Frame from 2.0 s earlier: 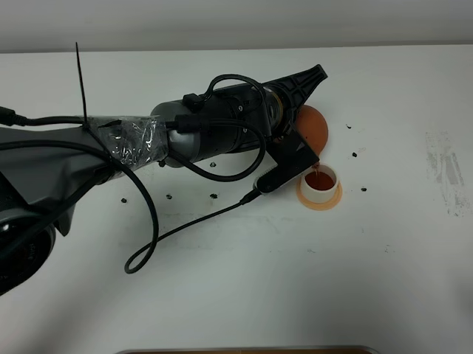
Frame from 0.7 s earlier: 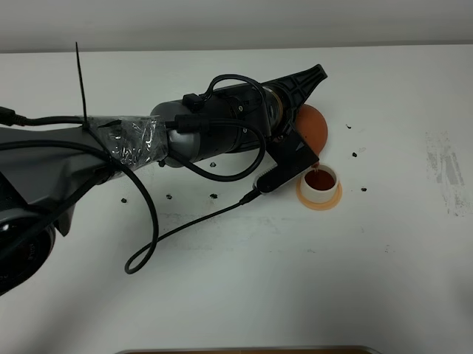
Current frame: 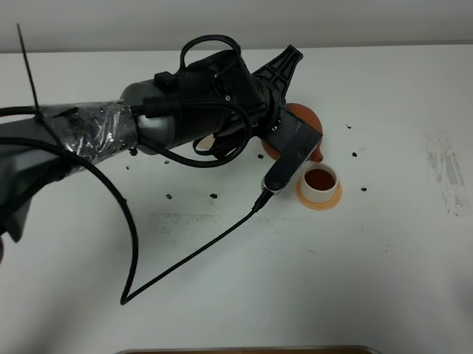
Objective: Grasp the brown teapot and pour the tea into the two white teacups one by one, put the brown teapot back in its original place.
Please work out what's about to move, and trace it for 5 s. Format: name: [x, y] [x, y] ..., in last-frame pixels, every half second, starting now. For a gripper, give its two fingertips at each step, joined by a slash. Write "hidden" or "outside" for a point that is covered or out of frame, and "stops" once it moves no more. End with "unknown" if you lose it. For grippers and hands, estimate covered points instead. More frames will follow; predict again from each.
brown teapot: [292, 133] [284, 168] [282, 202] [279, 232] [278, 181] [229, 86] [230, 79] [234, 79] [237, 77] [239, 71] [242, 68]
black robot gripper: [265, 121]/[271, 113] [249, 163]/[252, 153] [248, 200]/[249, 191] [246, 234]/[247, 224] [242, 184]/[243, 175] [197, 94]/[195, 85] [201, 83]/[201, 74] [206, 78]/[208, 69] [211, 72]/[214, 63] [213, 63]/[217, 56] [219, 58]/[224, 51]

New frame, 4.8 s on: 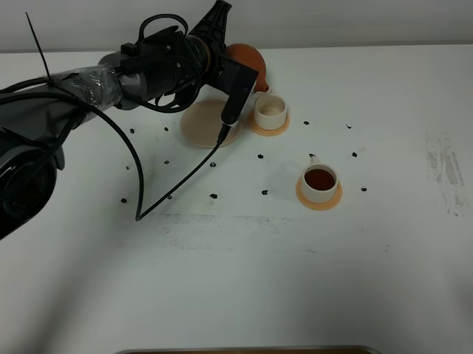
brown teapot: [240, 69] [244, 67] [247, 66] [249, 68] [247, 66] [246, 66] [247, 65] [249, 64] [250, 64] stops
black robot gripper: [217, 60]/[221, 52] [222, 56]/[227, 49] [227, 53]/[232, 47] [230, 53]/[235, 47] [229, 51]/[235, 45] [228, 50]/[234, 44] [230, 49]/[236, 43] [232, 48]/[238, 43] [234, 47]/[240, 42] stops

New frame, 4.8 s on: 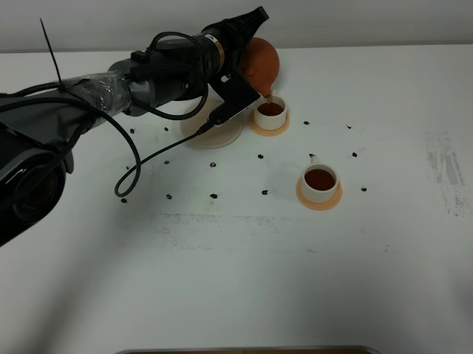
brown teapot: [253, 63] [253, 63] [253, 63] [253, 63] [255, 62] [250, 66] [231, 107] [232, 146] [236, 165] [216, 143] [121, 113]
black robot gripper: [237, 46]/[243, 41] [238, 46]/[244, 41] [238, 46]/[244, 41] [238, 46]/[244, 41] [237, 47]/[242, 41] [224, 58]/[228, 51] [198, 113]/[198, 104] [205, 161]/[200, 153] [215, 182]/[208, 175] [194, 163]/[187, 156] [98, 140]/[90, 134]

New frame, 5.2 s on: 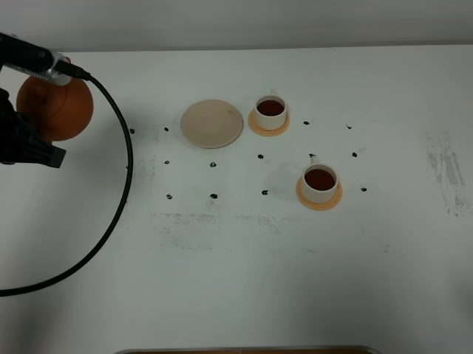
brown teapot: [54, 105] [124, 95] [200, 98] [204, 108] [206, 114] stops
black robot gripper: [32, 135]/[22, 130] [116, 129]/[106, 126] [187, 126]/[178, 122] [190, 133]/[181, 129] [189, 129]/[175, 124] [142, 109]/[123, 104] outside outside outside outside outside

